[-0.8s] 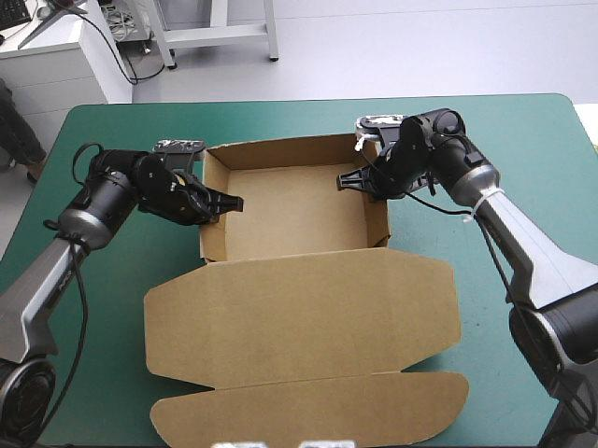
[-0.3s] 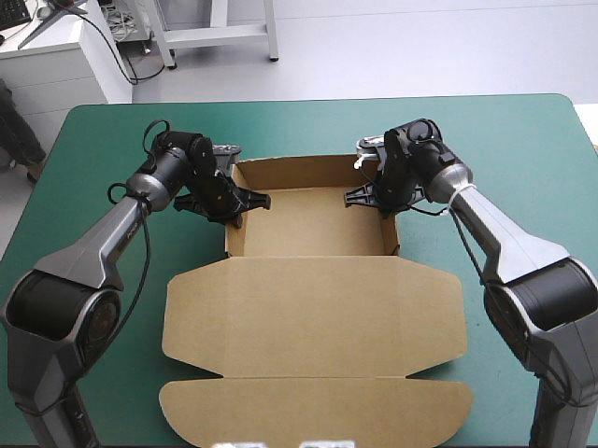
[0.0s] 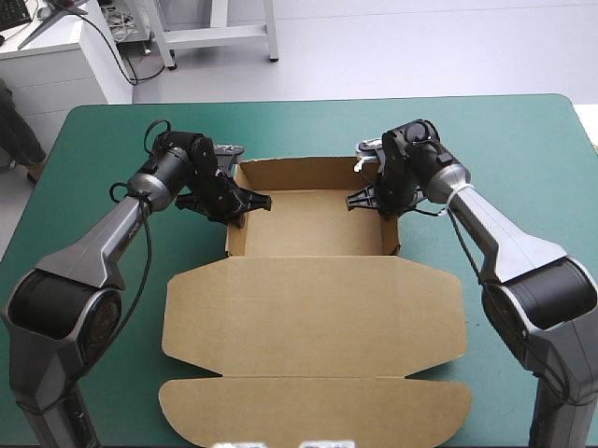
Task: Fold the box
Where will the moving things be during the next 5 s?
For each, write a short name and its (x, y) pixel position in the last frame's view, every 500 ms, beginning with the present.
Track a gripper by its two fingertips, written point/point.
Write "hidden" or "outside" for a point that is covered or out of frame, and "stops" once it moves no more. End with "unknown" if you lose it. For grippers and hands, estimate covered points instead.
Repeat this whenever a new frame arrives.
brown cardboard box: (315, 303) (316, 302) (317, 301) (317, 301) (317, 301) (317, 301) (339, 293) (464, 248) (477, 253) (490, 258) (495, 260)
left gripper: (242, 226)/(234, 226) (252, 203)/(220, 202) (238, 211)/(199, 205) (207, 240)/(174, 225) (176, 268)/(149, 246) (163, 370)/(144, 334) (154, 429)/(139, 383) stops
right gripper: (385, 218)/(392, 217) (381, 191)/(406, 188) (379, 186)/(410, 183) (378, 196)/(409, 194) (377, 207)/(407, 205) (385, 214)/(393, 214) (409, 208)/(416, 208) (563, 185)/(571, 188) (578, 172)/(582, 178) (593, 160)/(594, 169) (554, 255)/(570, 243)

